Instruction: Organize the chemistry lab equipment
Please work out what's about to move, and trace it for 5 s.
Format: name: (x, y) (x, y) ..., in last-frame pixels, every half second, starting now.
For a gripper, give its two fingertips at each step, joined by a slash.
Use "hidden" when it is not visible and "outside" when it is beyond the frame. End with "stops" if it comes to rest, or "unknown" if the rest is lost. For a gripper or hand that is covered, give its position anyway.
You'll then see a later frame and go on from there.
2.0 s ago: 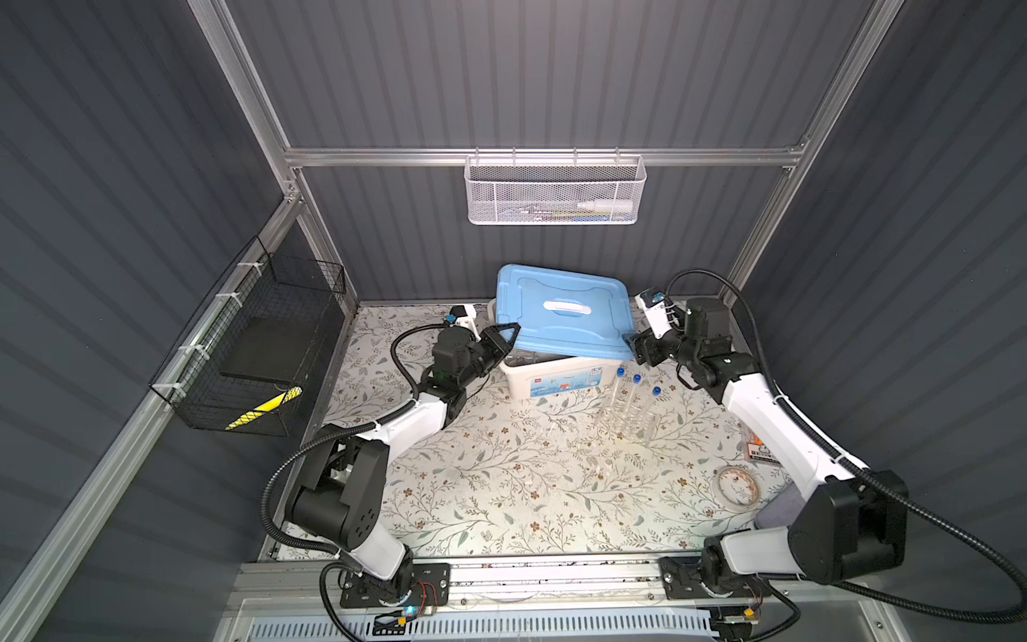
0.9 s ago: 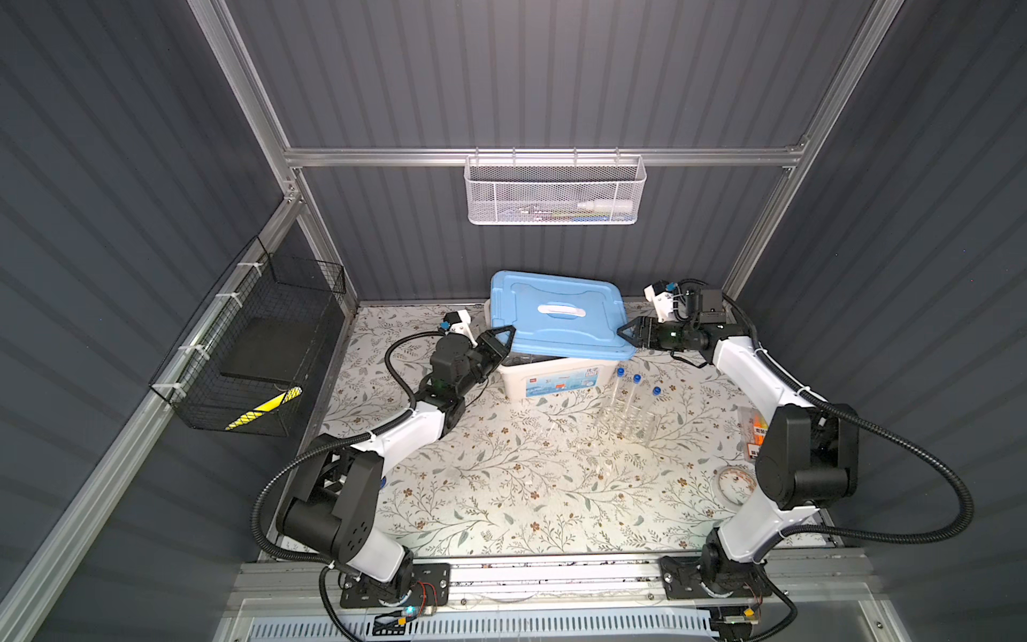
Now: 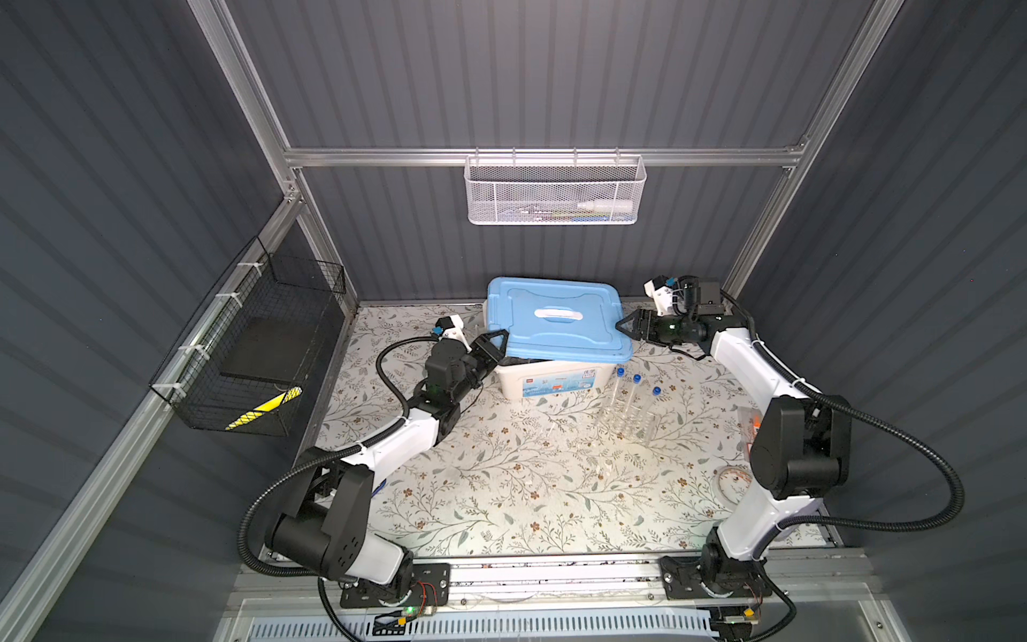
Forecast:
robot's left gripper: (500, 340)/(506, 332) (492, 348)/(505, 335) (484, 359)/(502, 344) (486, 359)/(504, 344) (480, 358)/(507, 341) (457, 354)/(485, 336) (479, 356)/(501, 339) (486, 351)/(505, 334) (485, 350)/(503, 334) (483, 344)/(501, 328) (481, 342)/(501, 328)

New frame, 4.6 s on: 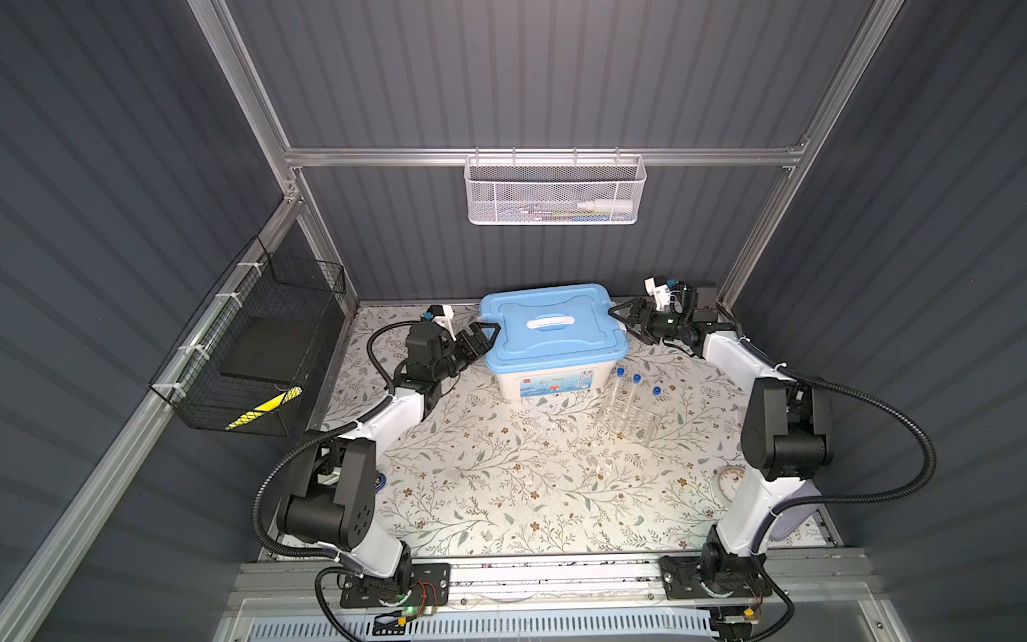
robot's left gripper: (482, 343)/(500, 327) (481, 343)/(501, 328) (481, 343)/(503, 328) (485, 335)/(507, 321) (492, 333)/(515, 320) (457, 330)/(487, 316) (465, 350)/(494, 337) (468, 348)/(495, 336) (471, 348)/(498, 336) (457, 345)/(490, 334) (396, 373)/(434, 360)
robot's right gripper: (608, 312)/(619, 326) (605, 317)/(620, 328) (602, 319)/(620, 329) (599, 321)/(618, 329) (590, 319)/(608, 326) (591, 319)/(610, 326) (595, 320)/(615, 328) (588, 326)/(606, 334) (586, 323)/(605, 330) (607, 325)/(634, 334) (681, 354)/(718, 365)

